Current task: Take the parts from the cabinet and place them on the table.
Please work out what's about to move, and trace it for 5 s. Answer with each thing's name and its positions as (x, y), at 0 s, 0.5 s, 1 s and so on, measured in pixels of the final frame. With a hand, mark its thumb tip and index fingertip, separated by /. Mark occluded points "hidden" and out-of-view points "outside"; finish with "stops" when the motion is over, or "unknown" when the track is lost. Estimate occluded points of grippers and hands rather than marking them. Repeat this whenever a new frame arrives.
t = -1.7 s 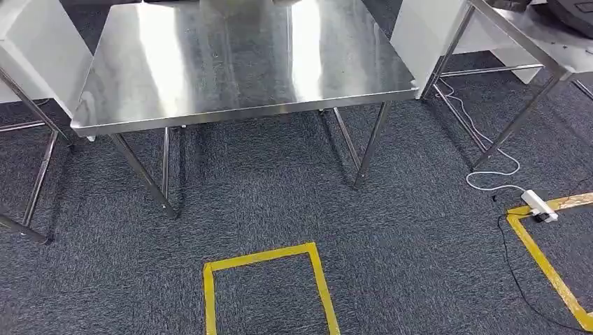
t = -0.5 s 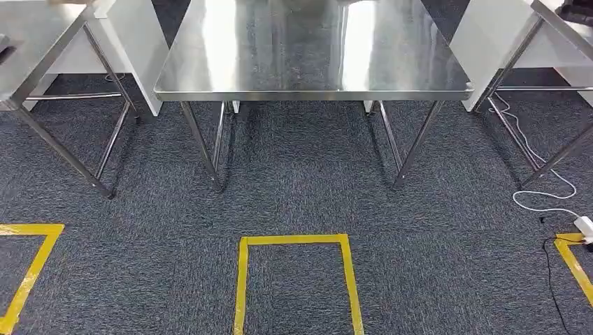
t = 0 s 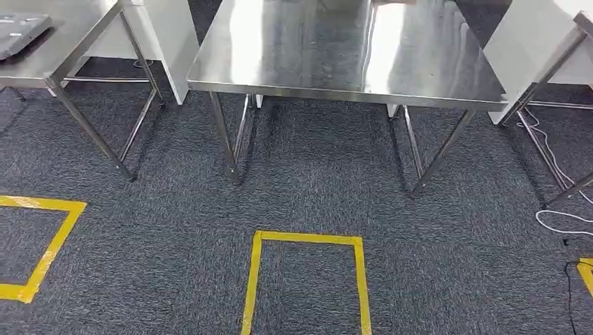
person's hand: outside outside outside outside (73, 172)/(71, 178) (162, 67)/(164, 71) (227, 5)/(232, 5) outside outside outside outside

